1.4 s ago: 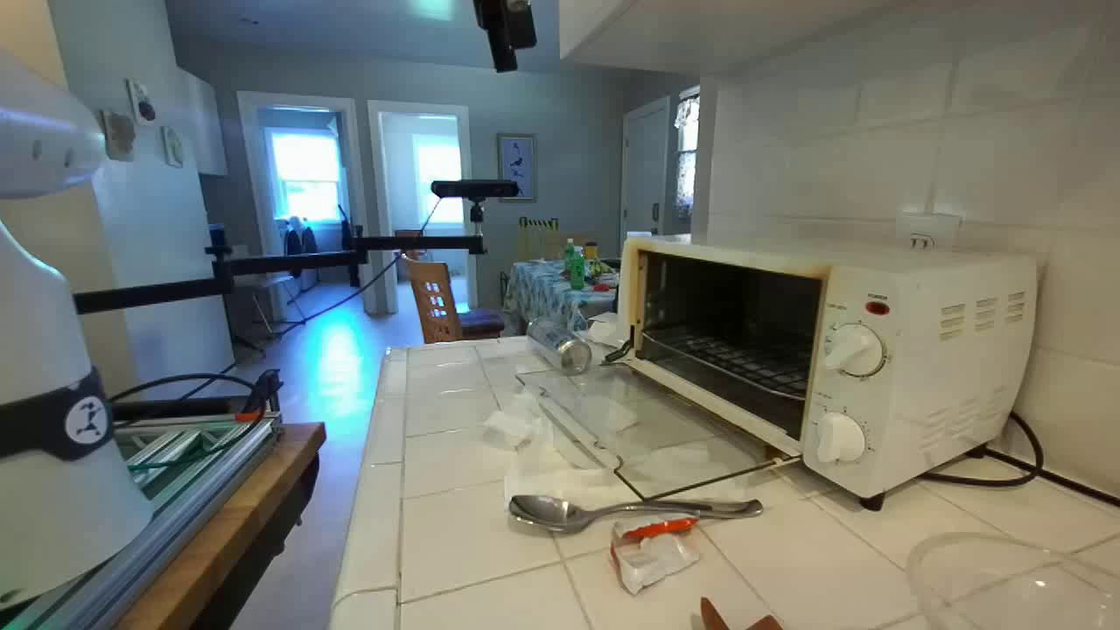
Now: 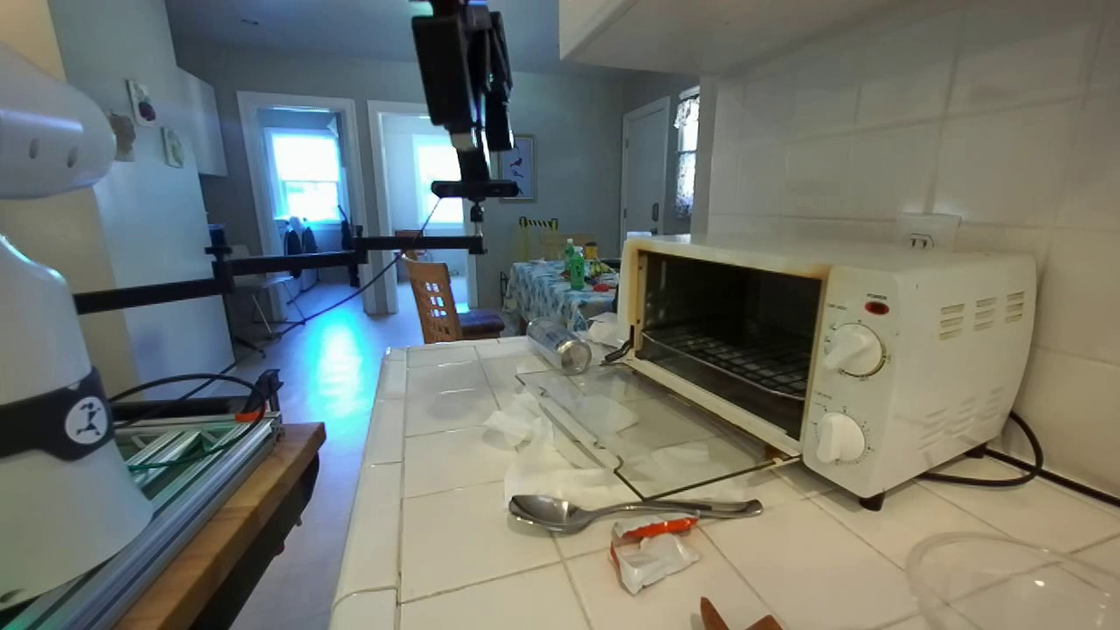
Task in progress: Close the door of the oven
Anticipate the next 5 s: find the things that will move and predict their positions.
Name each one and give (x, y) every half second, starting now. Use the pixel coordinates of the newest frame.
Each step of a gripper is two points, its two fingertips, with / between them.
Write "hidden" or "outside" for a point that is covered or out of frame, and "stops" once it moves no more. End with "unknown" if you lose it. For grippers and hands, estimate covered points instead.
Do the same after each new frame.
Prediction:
gripper: (479, 181)/(500, 153) (507, 252)/(533, 207) (526, 314)/(555, 257) (531, 341)/(563, 282) (523, 352)/(562, 290) (517, 395)/(562, 327) (520, 412)/(561, 341) (528, 417)/(563, 344) (537, 417)/(567, 343) (548, 427)/(578, 352) (560, 434)/(587, 357)

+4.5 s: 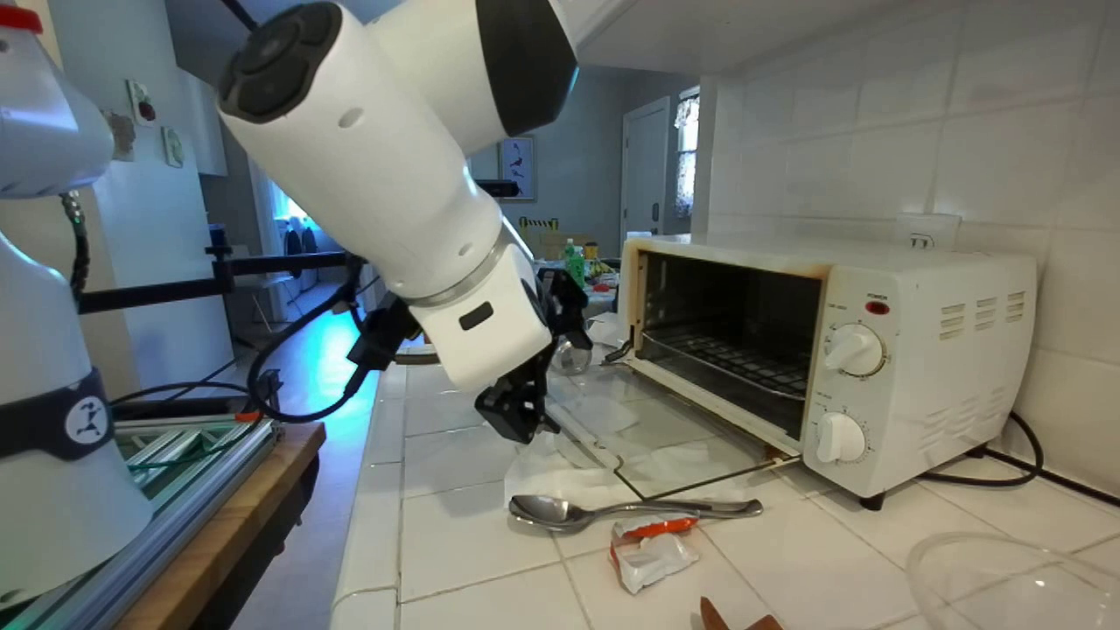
glass toaster oven door: (641, 422) (641, 422) (643, 418) (655, 397) (672, 374) (683, 358) (697, 345) (716, 334) stops
gripper: (548, 428)/(578, 352) (560, 435)/(588, 358) (563, 430)/(587, 353) (578, 393)/(595, 318) (596, 347)/(605, 274) (607, 316)/(609, 246) (621, 276)/(616, 210) (630, 263)/(620, 199) (587, 297)/(584, 241) (552, 286)/(554, 247) (487, 204)/(500, 195)

